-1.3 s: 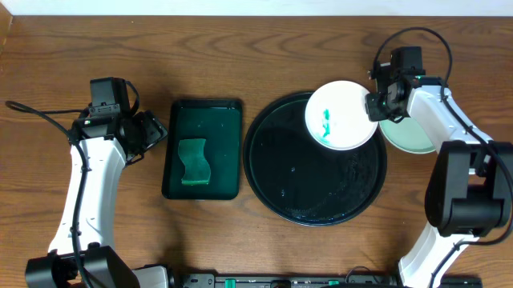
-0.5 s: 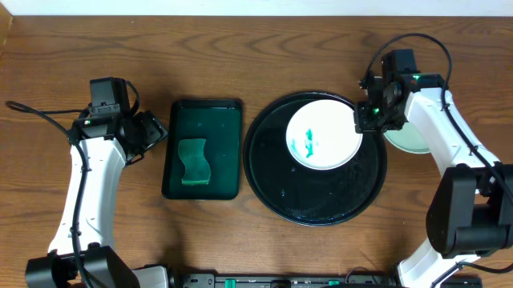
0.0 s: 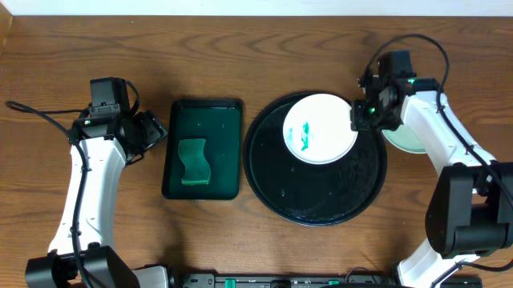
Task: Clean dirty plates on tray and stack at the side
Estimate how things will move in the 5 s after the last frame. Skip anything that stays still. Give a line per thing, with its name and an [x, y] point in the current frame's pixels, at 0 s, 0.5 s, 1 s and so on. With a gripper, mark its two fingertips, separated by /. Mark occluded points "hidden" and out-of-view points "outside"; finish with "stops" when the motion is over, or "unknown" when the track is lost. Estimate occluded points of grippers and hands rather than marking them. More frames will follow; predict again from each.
white plate: [320, 129] [318, 135] [317, 142] [315, 148] stops
green sponge: [194, 162] [194, 162] [194, 162] [194, 162] [194, 162] [194, 162] [194, 162] [194, 162] [195, 162] [194, 156] [196, 150]
robot's left gripper: [131, 148]/[157, 130] [131, 148]/[157, 130] [131, 148]/[157, 130] [131, 148]/[157, 130] [144, 149]/[169, 132] [189, 150]/[220, 140] [190, 152]/[208, 146] [187, 162]/[205, 157] [195, 163]/[198, 163] [193, 152]/[195, 151] [196, 148]/[199, 148]
robot's right gripper: [354, 125]/[354, 125] [352, 143]/[352, 143] [350, 149]/[354, 149] [347, 150]/[347, 150] [346, 150]/[346, 150] [346, 150]/[346, 150] [346, 150]/[346, 150] [346, 150]/[346, 150] [346, 150]/[346, 150] [346, 152]/[347, 152] [342, 157]/[346, 157]

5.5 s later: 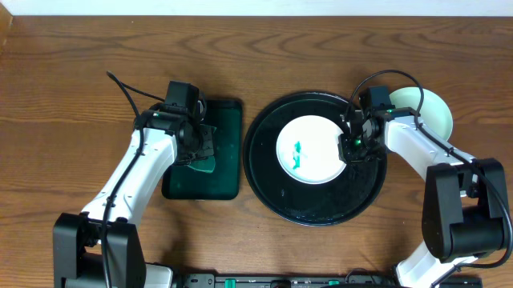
white plate: [313, 150] [310, 150] [308, 151] [306, 151] [307, 152] [307, 152] [307, 152] [307, 153] [302, 153] [297, 154] [294, 154]
green sponge: [202, 150] [202, 151] [201, 153] [201, 154] [198, 144] [194, 134] [197, 132] [201, 131] [204, 131] [212, 133] [227, 133]
robot's left gripper: [202, 149]/[205, 149] [202, 149]/[205, 149] [202, 149]/[205, 149] [201, 154]/[204, 153] [198, 152]/[201, 151] [193, 128]/[196, 128] [200, 129]/[203, 129] [202, 125]/[205, 125] [204, 126]/[206, 125] [214, 128]/[216, 128] [220, 126]/[223, 125]
robot's right gripper: [340, 157]/[346, 157] [336, 157]/[346, 157] [335, 157]/[346, 157] [339, 149]/[339, 149] [339, 146]/[340, 146] [339, 148]/[339, 148] [340, 148]/[348, 149] [341, 146]/[348, 146] [335, 148]/[335, 148] [325, 150]/[330, 151] [325, 144]/[325, 144]

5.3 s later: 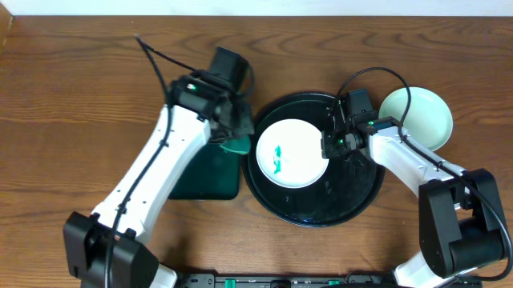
green sponge: [236, 134] [264, 145] [272, 152] [273, 154] [275, 155] [276, 154] [277, 146] [277, 139] [285, 148] [292, 158] [289, 154]
robot's left gripper: [238, 128]/[241, 128] [271, 141]/[273, 141] [273, 148]/[275, 148] [277, 145]/[279, 145] [275, 152]/[277, 151] [281, 154]/[283, 154] [303, 149]/[305, 149] [277, 135]/[280, 135] [272, 150]/[275, 150] [293, 160]/[295, 160] [286, 140]/[288, 139]

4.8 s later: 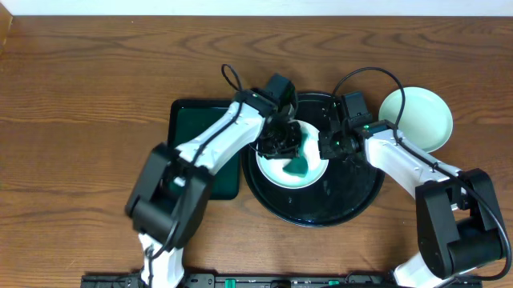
green sponge: [297, 154] [278, 153] [276, 153] [294, 151] [220, 136] [188, 148] [192, 153] [195, 158] stops
robot's left gripper: [296, 155]/[299, 154] [273, 144]/[275, 144] [278, 153]/[280, 152] [294, 151]/[296, 151] [217, 132]/[219, 131] [187, 144]/[189, 144] [192, 157]/[194, 157] [178, 137]/[203, 133] [116, 127]/[146, 112] stops
robot's right gripper: [325, 146]/[325, 146] [325, 146]/[325, 146] [325, 146]/[325, 146] [325, 147]/[325, 147] [325, 147]/[325, 147] [325, 147]/[325, 147] [325, 147]/[325, 147] [322, 147]/[325, 147] [316, 149]/[329, 148] stops

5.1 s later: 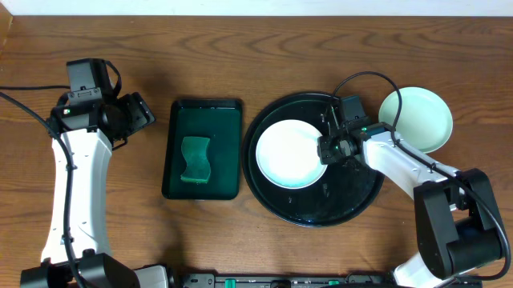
white plate: [293, 154] [293, 154] [293, 154] [301, 145] [309, 135] [311, 133] [312, 133] [311, 133] [307, 135] [298, 134] [272, 125]
robot's right gripper: [319, 153]/[332, 151] [322, 151]/[330, 151] [325, 149]/[325, 149] [340, 129]/[340, 129] [345, 127]/[345, 127] [346, 128]/[346, 128] [346, 128]/[346, 128] [345, 127]/[345, 127] [339, 134]/[339, 134] [339, 136]/[339, 136] [320, 113]/[320, 113]

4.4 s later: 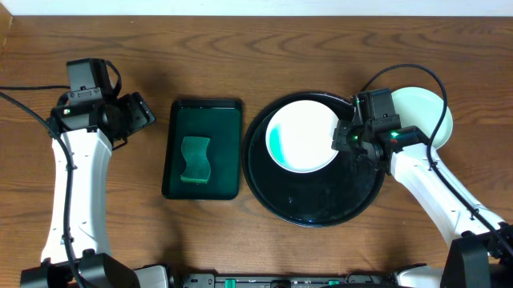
white plate: [303, 136] [277, 127] [252, 118] [224, 103] [206, 79] [208, 77] [208, 79] [206, 80] [212, 83] [229, 74] [225, 99]
robot's right gripper: [339, 136]/[339, 136] [327, 119]/[327, 119] [290, 109]/[290, 109] [256, 96]/[256, 96] [235, 74]/[235, 74] [229, 72]/[229, 72] [223, 74]/[223, 74] [222, 74]/[222, 74] [227, 76]/[227, 76] [252, 73]/[252, 73] [255, 97]/[255, 97]

